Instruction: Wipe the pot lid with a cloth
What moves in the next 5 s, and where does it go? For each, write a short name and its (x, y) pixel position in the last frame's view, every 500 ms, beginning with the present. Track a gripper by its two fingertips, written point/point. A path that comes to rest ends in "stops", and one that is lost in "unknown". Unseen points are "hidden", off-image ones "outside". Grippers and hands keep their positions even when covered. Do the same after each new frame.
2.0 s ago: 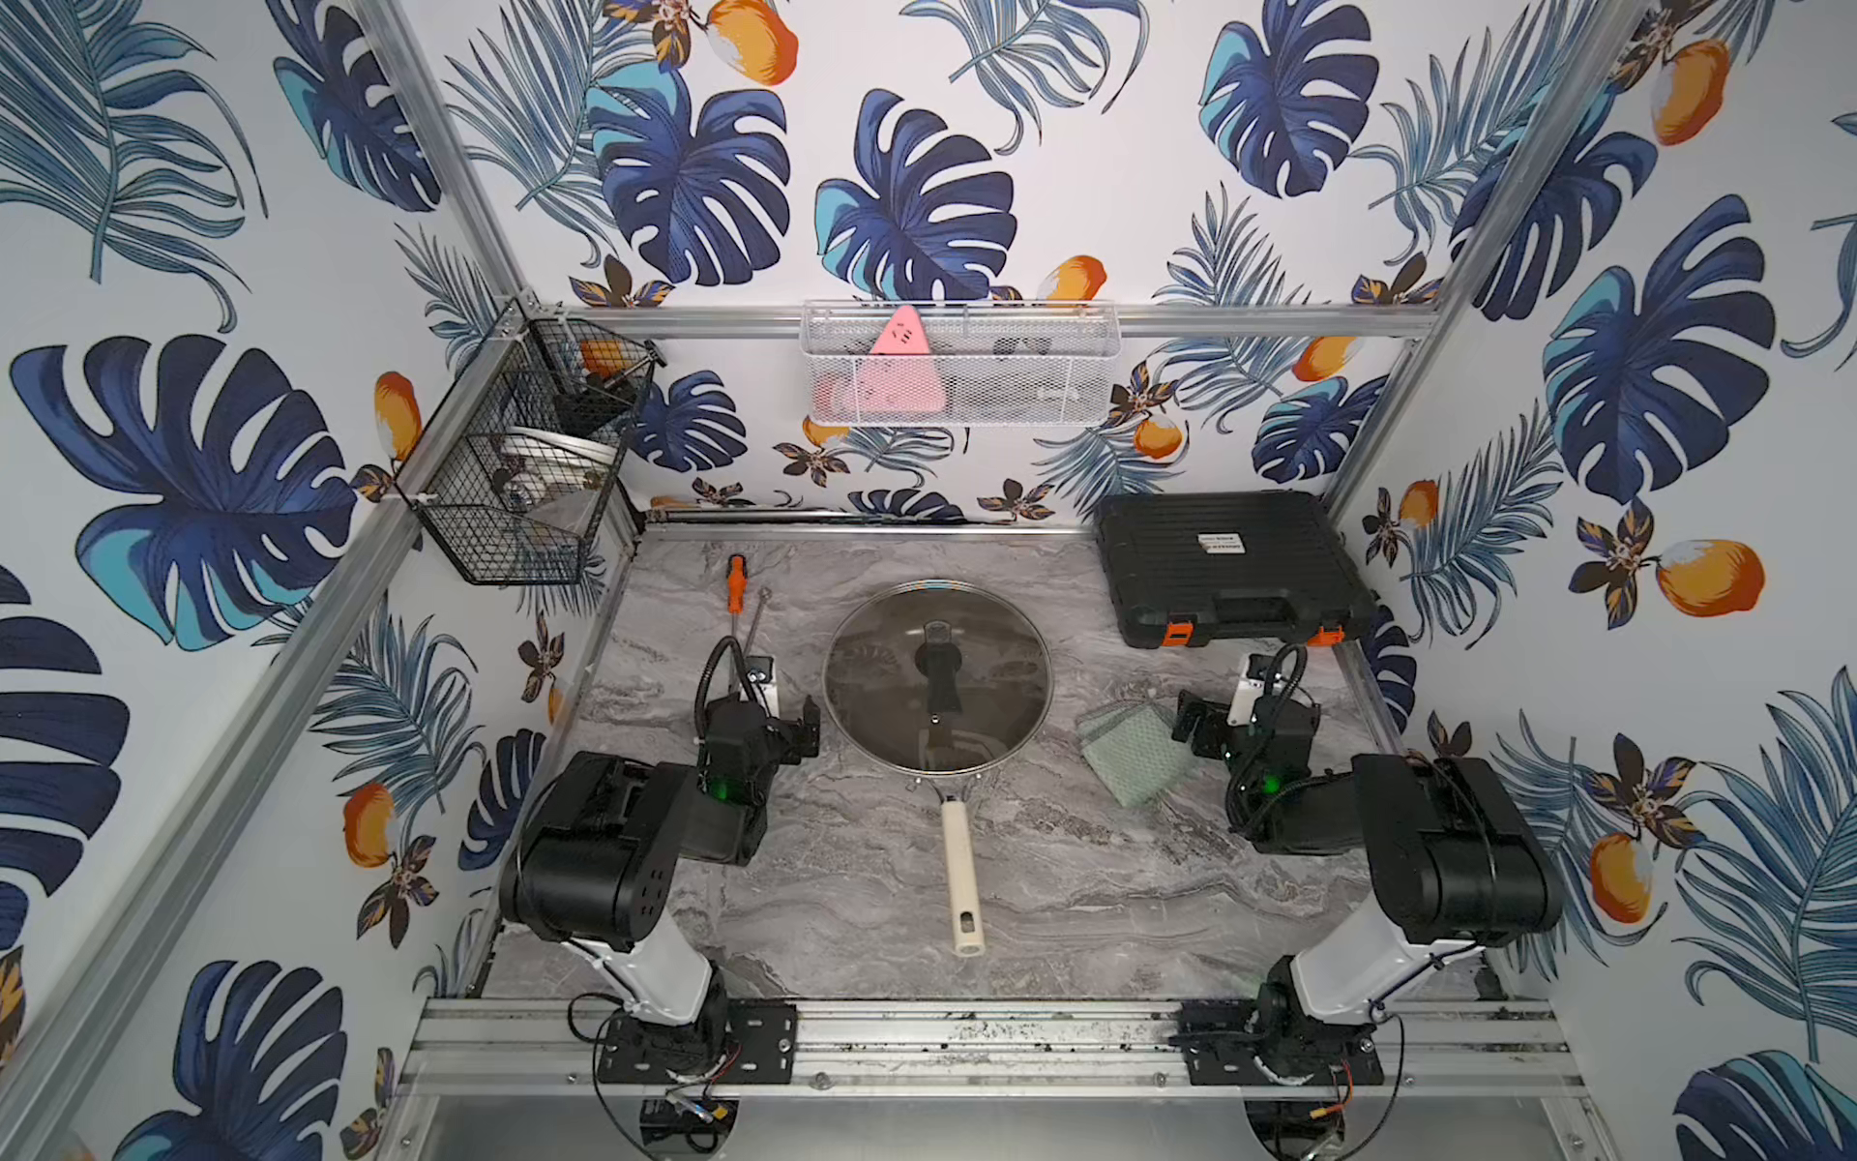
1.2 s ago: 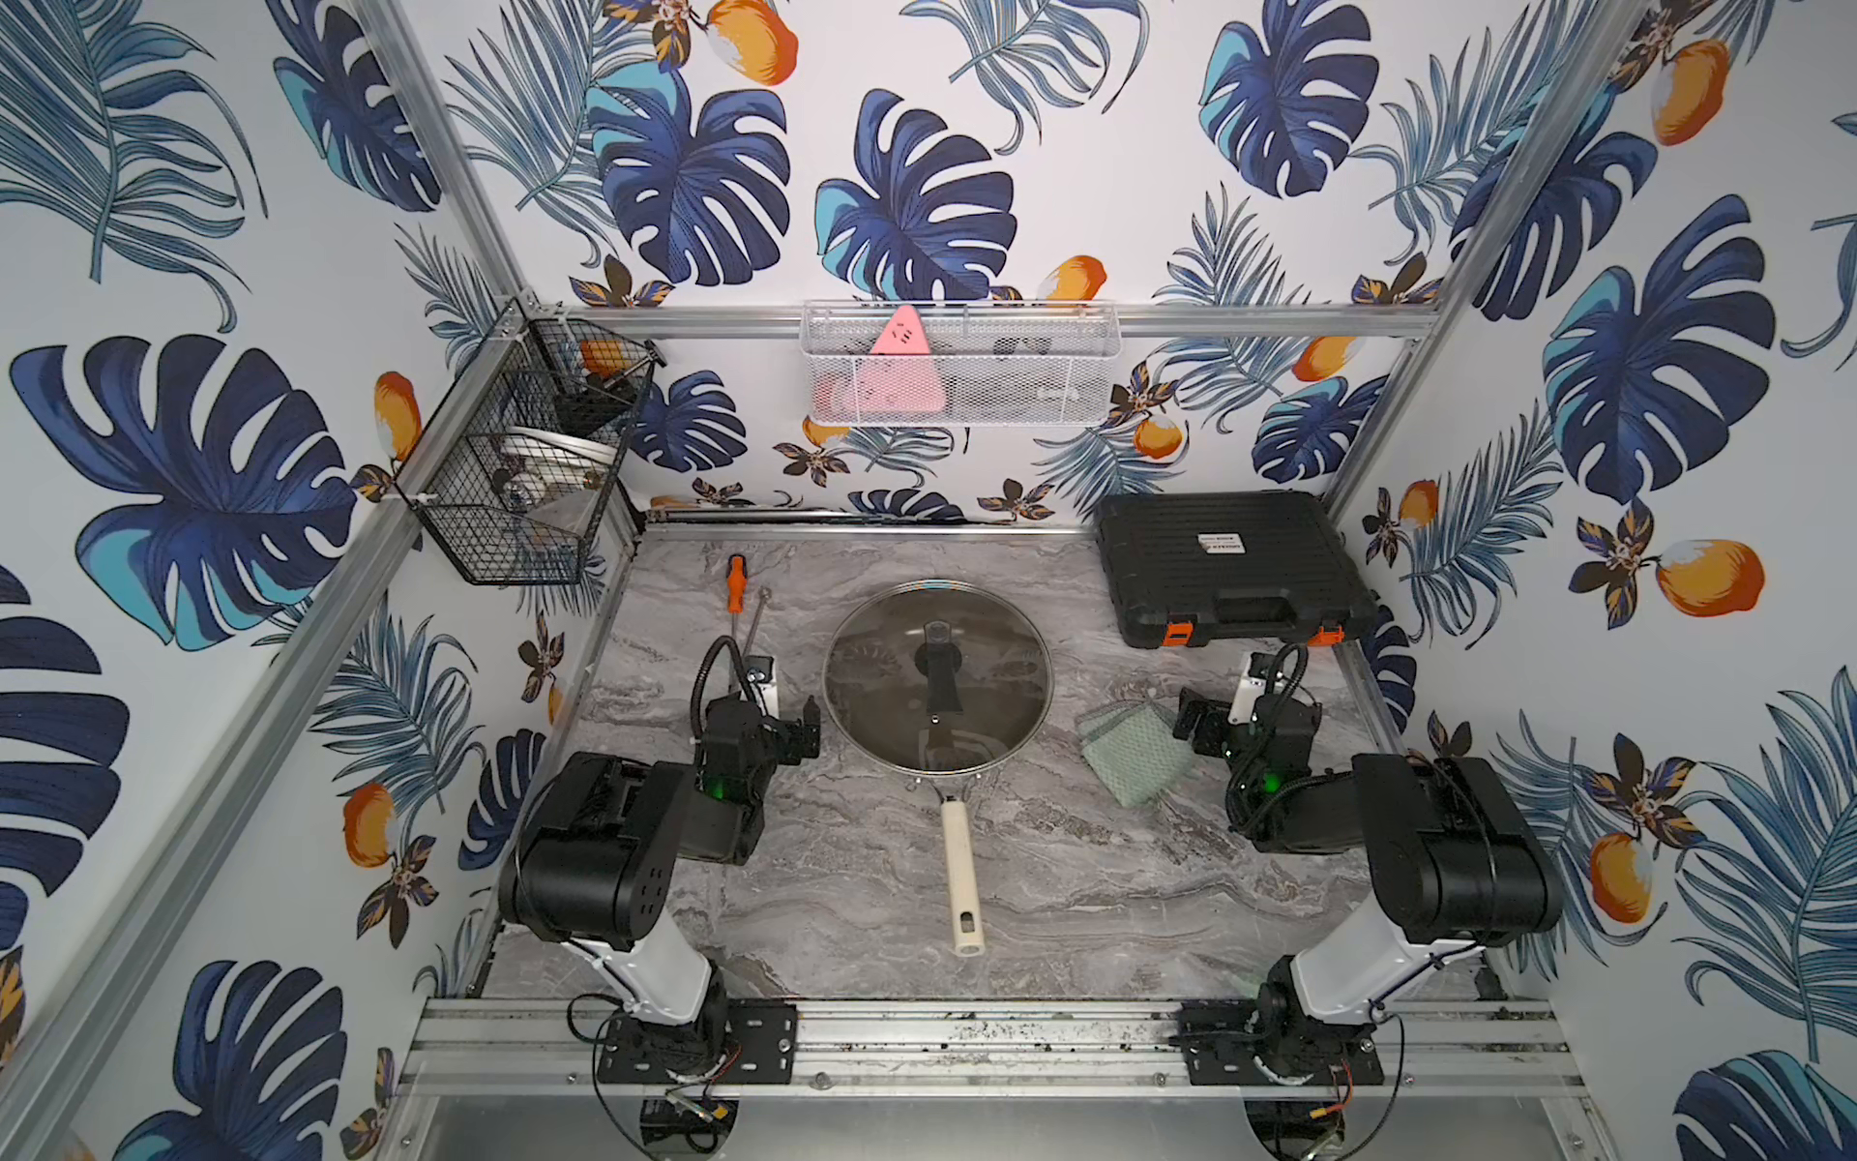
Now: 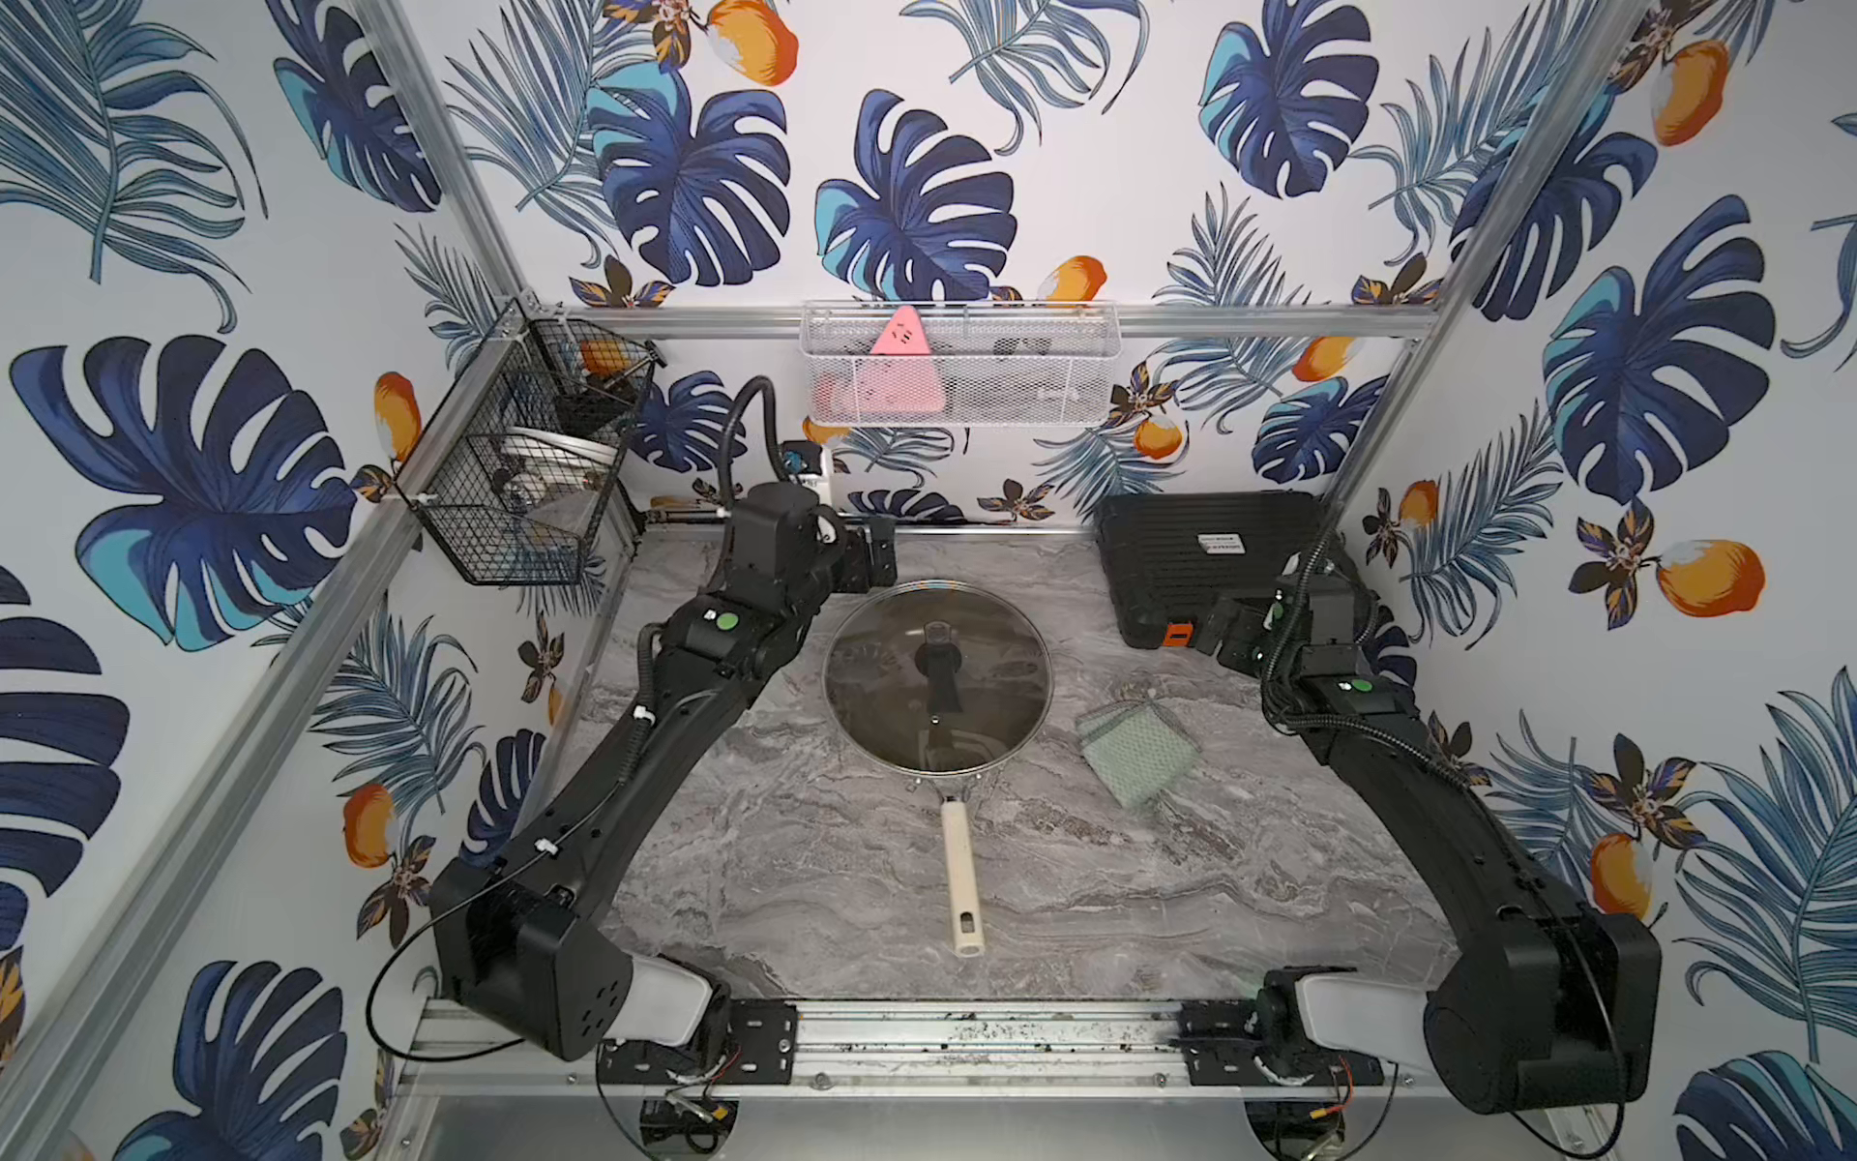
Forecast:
robot's left gripper: (811, 527)/(890, 526) (891, 566)/(969, 576) (906, 585)/(983, 600) (922, 617)/(967, 625) (915, 630)/(960, 635) (917, 640)/(961, 641) (925, 648)/(968, 648) (919, 653)/(960, 653) stops
robot's right gripper: (1213, 615)/(1289, 643) (1216, 659)/(1297, 686) (1157, 703)/(1236, 717) (1148, 715)/(1228, 723) (1144, 720)/(1223, 727) stops

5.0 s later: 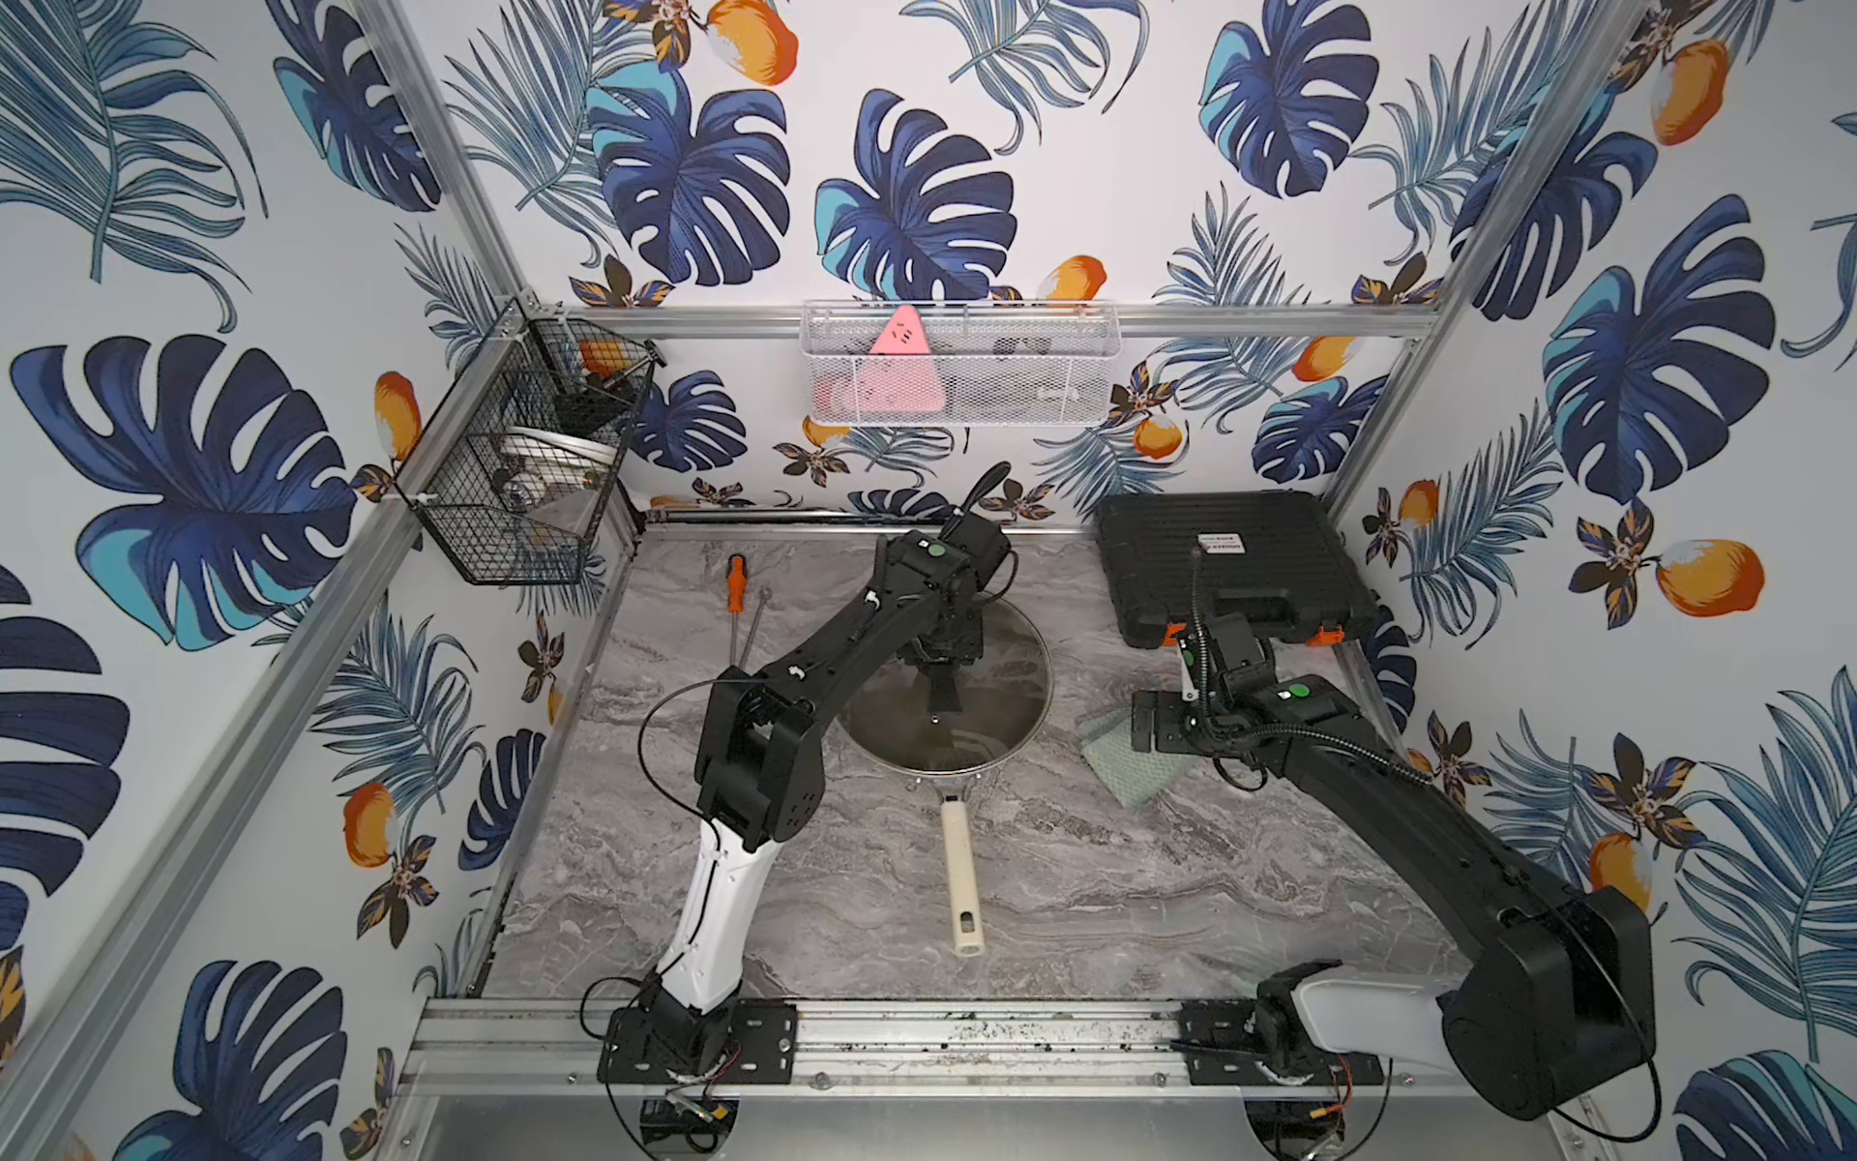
glass pot lid: (937, 673) (937, 673) (937, 668) (937, 662) (939, 652) (944, 639) (940, 625) (928, 610) stops
light green cloth: (1137, 752) (1137, 752) (1137, 752) (1137, 752) (1137, 752) (1137, 752) (1137, 752) (1137, 752) (1131, 752) (1124, 745) (1113, 706)
robot's left gripper: (923, 657)/(951, 657) (927, 656)/(950, 655) (932, 649)/(956, 648) (927, 624)/(952, 625) (916, 631)/(941, 637) (891, 613)/(914, 621) (891, 622)/(910, 632) (887, 593)/(900, 602) stops
robot's right gripper: (1135, 724)/(1214, 730) (1134, 726)/(1212, 731) (1133, 727)/(1212, 732) (1132, 730)/(1210, 734) (1124, 741)/(1202, 741) (1115, 747)/(1188, 734) (1114, 762)/(1180, 742) (1116, 769)/(1179, 749) (1118, 774)/(1158, 762) (1135, 757)/(1143, 755) (1123, 719)/(1129, 718)

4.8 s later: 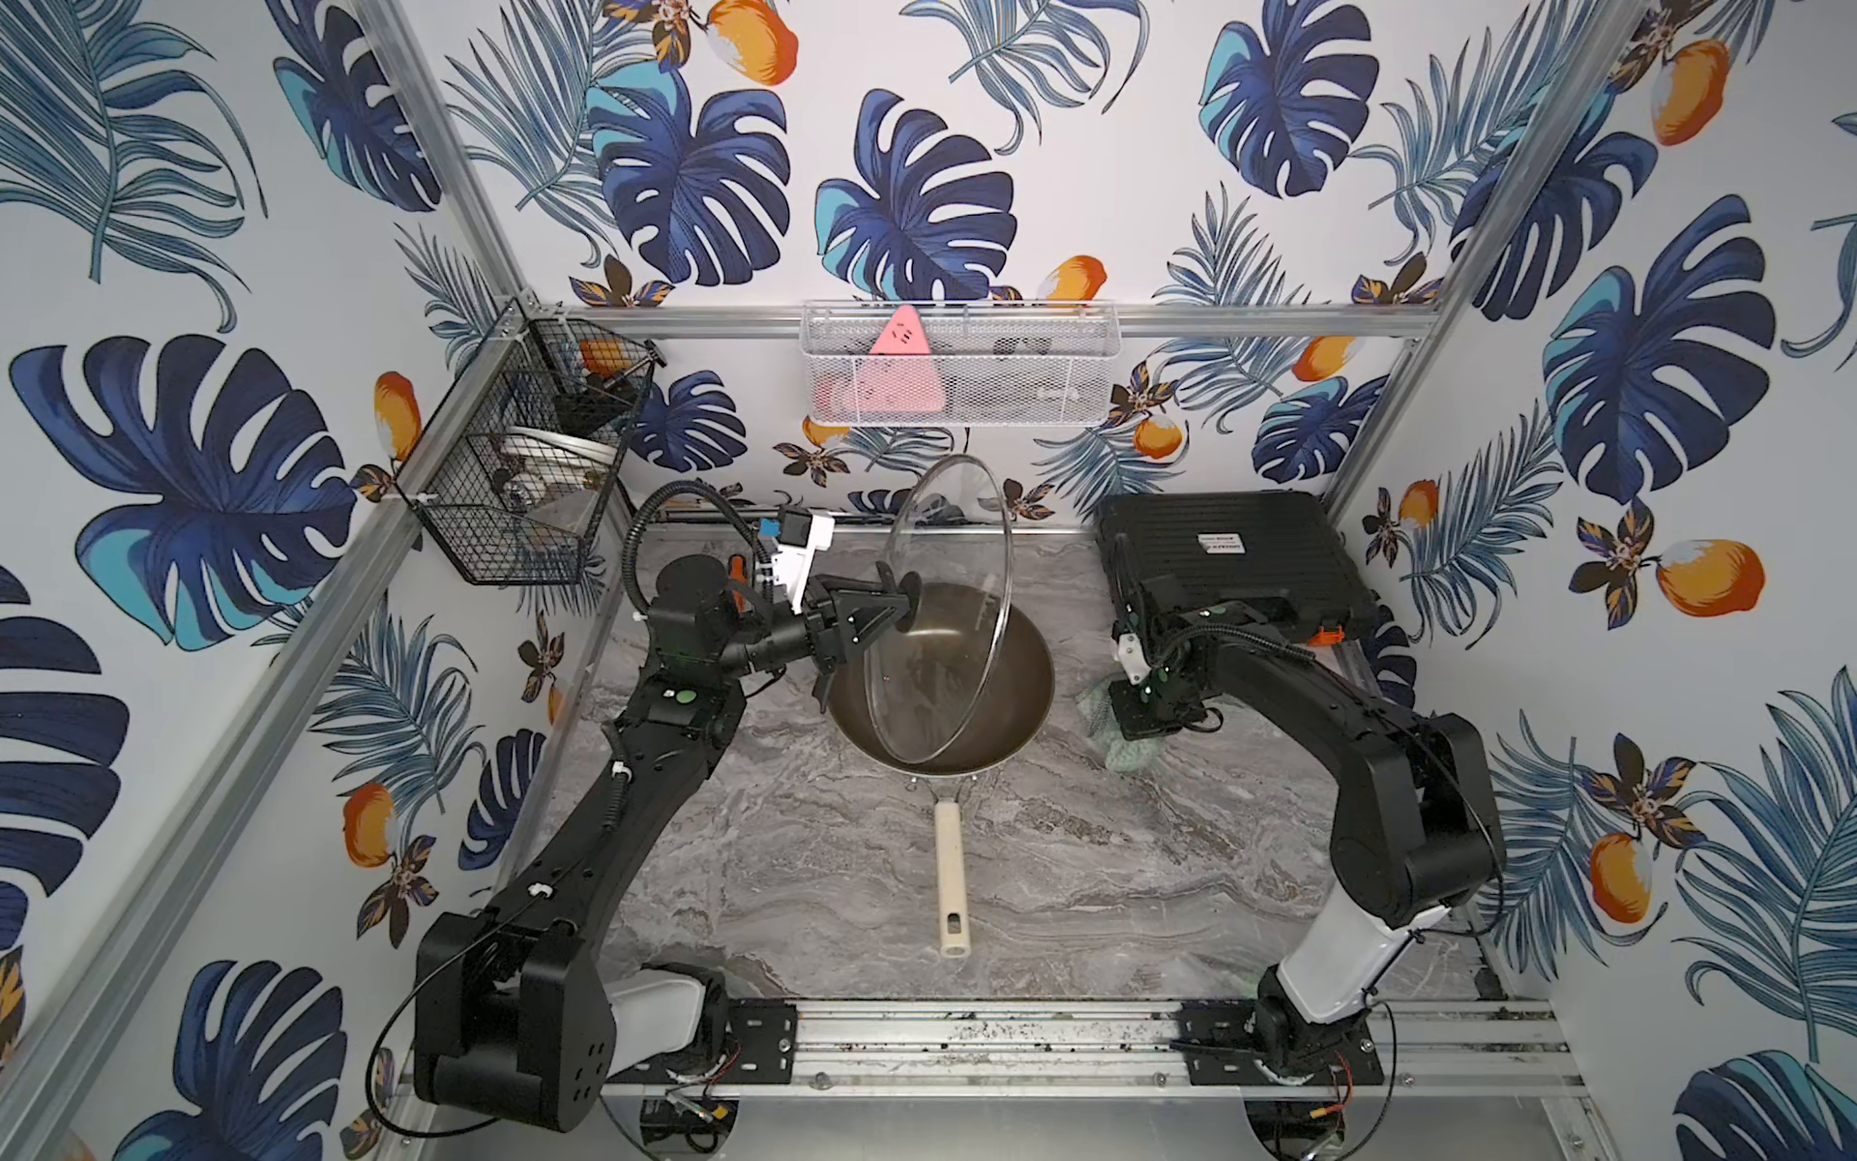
glass pot lid: (937, 610) (943, 596) (936, 569) (934, 560) (934, 557) (936, 559) (937, 564) (941, 568) (947, 569) (949, 556) (949, 538)
light green cloth: (1120, 723) (1097, 673) (1061, 632) (1008, 619) (960, 617) (955, 605) (955, 577) (961, 522) (976, 484) (975, 495) (967, 521)
robot's left gripper: (896, 593)/(906, 603) (904, 582)/(909, 592) (900, 554)/(901, 562) (902, 546)/(903, 554) (904, 548)/(904, 554) (907, 550)/(906, 557) (908, 555)/(907, 561) (910, 556)/(909, 562) (920, 558)/(918, 565) (920, 550)/(918, 560) (919, 528)/(917, 539)
robot's right gripper: (1129, 733)/(1134, 732) (1103, 689)/(1108, 689) (1058, 651)/(1060, 649) (991, 610)/(991, 608) (949, 629)/(948, 626) (941, 613)/(941, 610) (933, 584)/(933, 581) (939, 526)/(939, 523) (952, 486)/(952, 483) (954, 490)/(954, 488) (948, 531)/(948, 530)

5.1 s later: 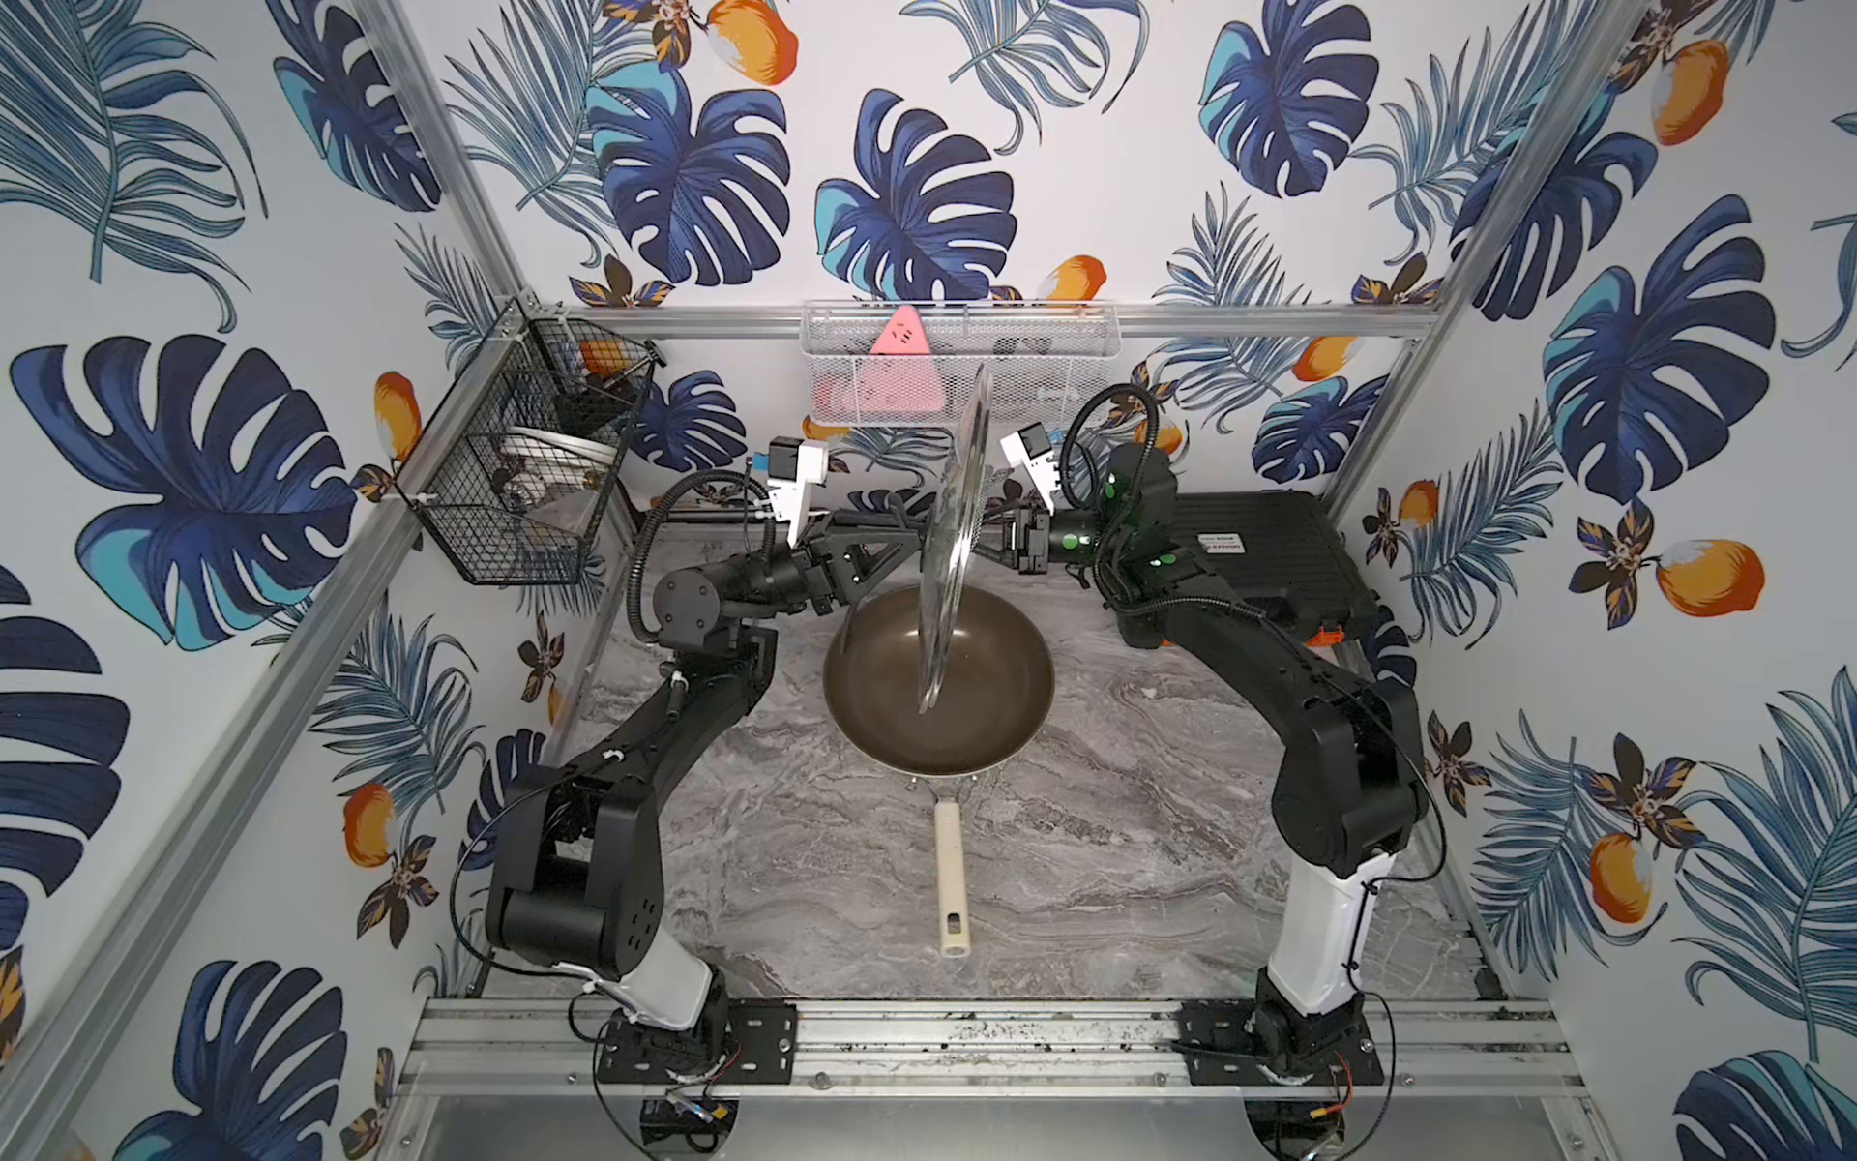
light green cloth: (966, 522) (957, 570) (957, 584) (950, 542) (974, 483) (987, 460) (983, 494) (977, 539) (973, 592) (963, 630) (956, 654)
robot's right gripper: (947, 536)/(947, 535) (929, 586)/(929, 585) (931, 599)/(931, 596) (924, 555)/(924, 552) (956, 482)/(956, 480) (966, 458)/(967, 456) (959, 504)/(959, 503) (939, 550)/(940, 549) (942, 603)/(943, 601) (940, 652)/(941, 649) (935, 671)/(935, 668)

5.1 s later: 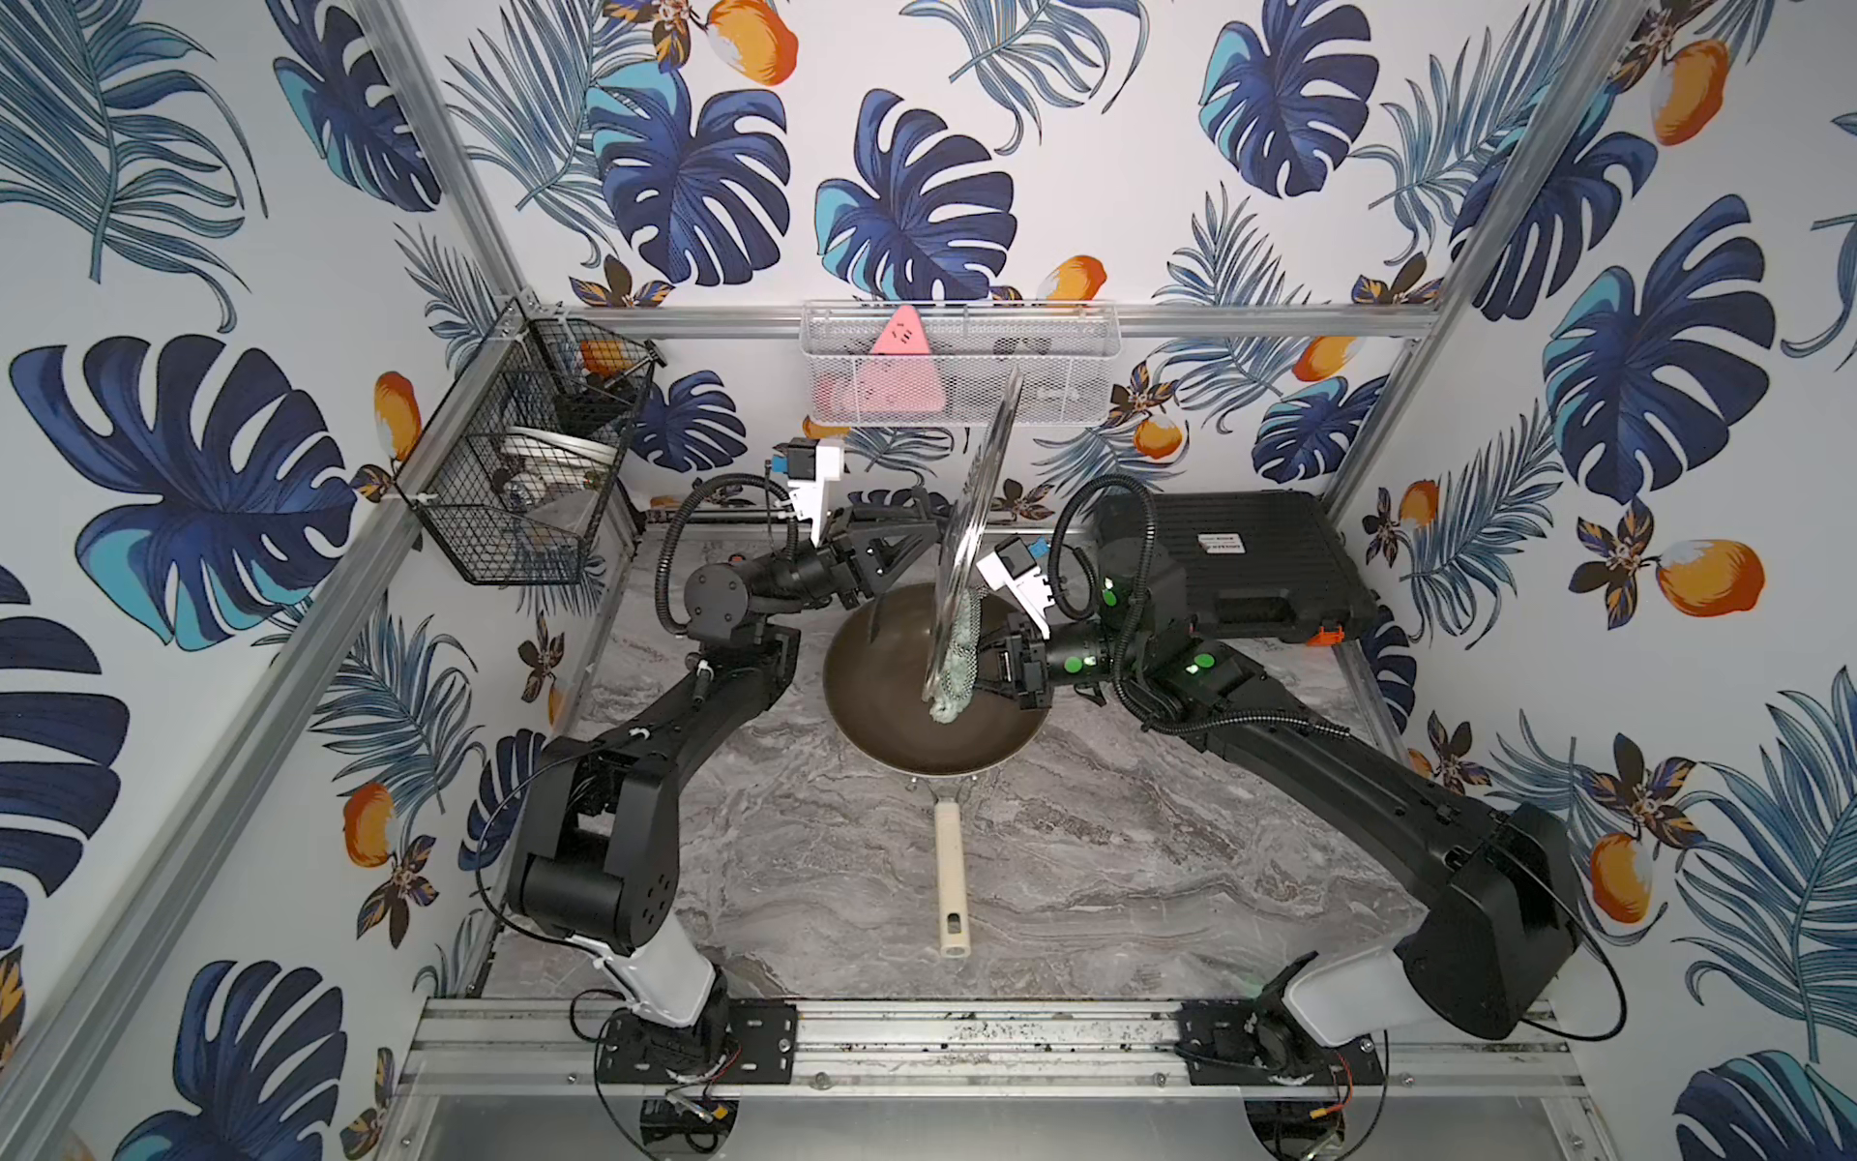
glass pot lid: (969, 531) (972, 511) (969, 511) (974, 535) (965, 586) (961, 641) (963, 652) (963, 659) (980, 646) stops
light green cloth: (955, 659) (975, 601) (1001, 522) (1054, 521) (1086, 536) (1078, 570) (1055, 604) (1039, 636) (1017, 665) stops
robot's left gripper: (939, 516)/(938, 528) (931, 500)/(931, 511) (931, 502)/(930, 512) (937, 526)/(943, 529) (936, 561)/(954, 568) (942, 608)/(963, 620) (954, 619)/(974, 634) (955, 613)/(975, 630) (963, 617)/(984, 633) stops
robot's right gripper: (934, 672)/(934, 670) (953, 621)/(955, 620) (987, 537)/(988, 536) (1047, 538)/(1049, 537) (1095, 556)/(1099, 554) (1072, 590)/(1077, 589) (1051, 627)/(1056, 626) (1049, 651)/(1054, 650) (1020, 677)/(1025, 675) (1021, 683)/(1027, 682) (1036, 683)/(1041, 681)

